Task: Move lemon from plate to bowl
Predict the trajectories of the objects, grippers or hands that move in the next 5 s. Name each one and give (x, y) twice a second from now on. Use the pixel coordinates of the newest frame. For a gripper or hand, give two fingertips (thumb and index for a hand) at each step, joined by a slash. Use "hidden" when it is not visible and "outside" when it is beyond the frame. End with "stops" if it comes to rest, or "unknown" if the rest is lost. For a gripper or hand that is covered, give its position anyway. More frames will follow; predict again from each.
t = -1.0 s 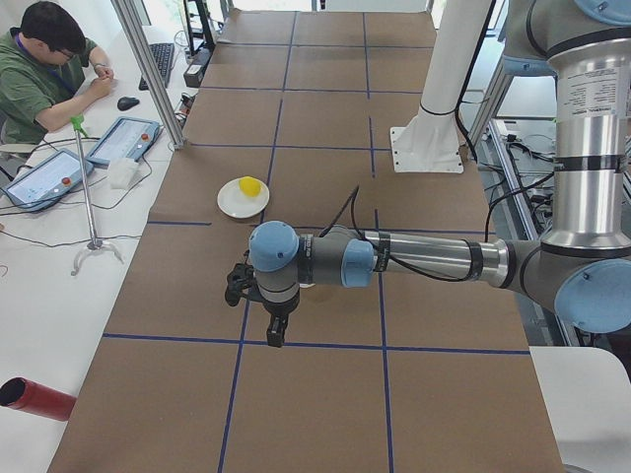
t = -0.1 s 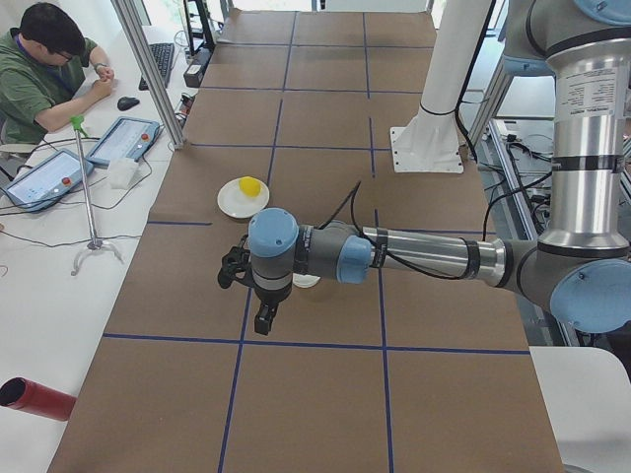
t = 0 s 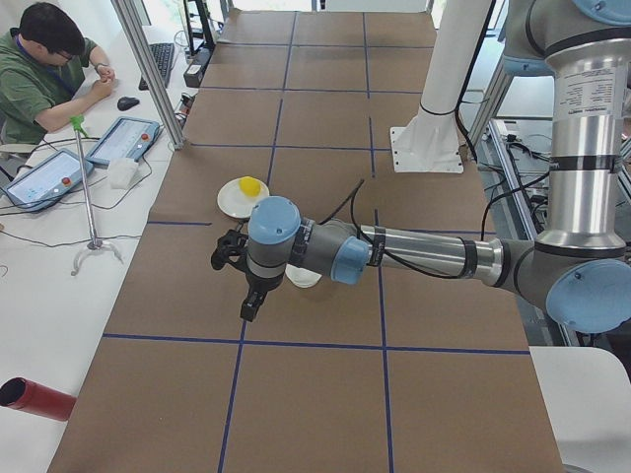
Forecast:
yellow lemon: (250, 186) hidden hidden (250, 186) (250, 186) (250, 186) (246, 190) (236, 197) (226, 205) (239, 223) (264, 247)
black robot gripper: (246, 320)/(251, 313) (222, 257)/(227, 251) (220, 215)/(224, 209) (232, 186)/(236, 179) (237, 188)/(241, 180) (241, 193)/(246, 183) (240, 199)/(245, 188) (233, 207)/(236, 196) (225, 215)/(227, 203) (240, 234)/(241, 221) (267, 259)/(268, 245)
hand on the left: (106, 80)/(111, 83) (99, 66)/(105, 69) (98, 60)/(104, 65) (99, 61)/(105, 67) (99, 61)/(106, 67) (99, 62)/(106, 68) (99, 63)/(106, 68) (99, 64)/(107, 70) (99, 65)/(107, 71) (102, 67)/(109, 72) (105, 71)/(111, 75)

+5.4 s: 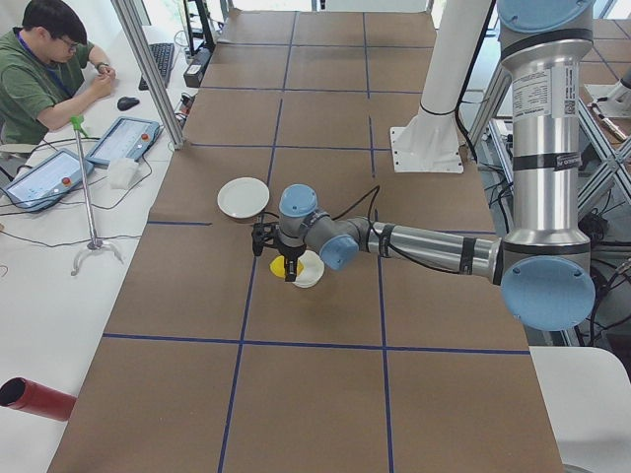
yellow lemon: (286, 267) (294, 269) (302, 272) (307, 273) (307, 273) (307, 273) hidden hidden hidden hidden hidden
black robot gripper: (290, 281)/(291, 265) (297, 280)/(298, 265) (305, 279)/(305, 266) (301, 288)/(302, 275) (286, 305)/(287, 293) (270, 323)/(273, 311) (284, 337)/(286, 326) (297, 350)/(299, 341) stops
hand on the left: (107, 74)/(113, 77) (104, 70)/(111, 74) (101, 67)/(108, 71) (97, 64)/(104, 68) (92, 61)/(99, 67) (87, 58)/(95, 65) (77, 61)/(84, 64) (68, 64)/(73, 62) (67, 63)/(73, 62) (72, 65)/(78, 65) (87, 71)/(93, 73)
hand on the right: (103, 74)/(111, 78) (101, 73)/(109, 78) (99, 72)/(108, 78) (95, 70)/(104, 77) (91, 69)/(99, 75) (87, 67)/(94, 73) (76, 69)/(85, 73) (65, 70)/(76, 73) (63, 63)/(72, 63) (67, 62)/(76, 60) (84, 69)/(92, 70)

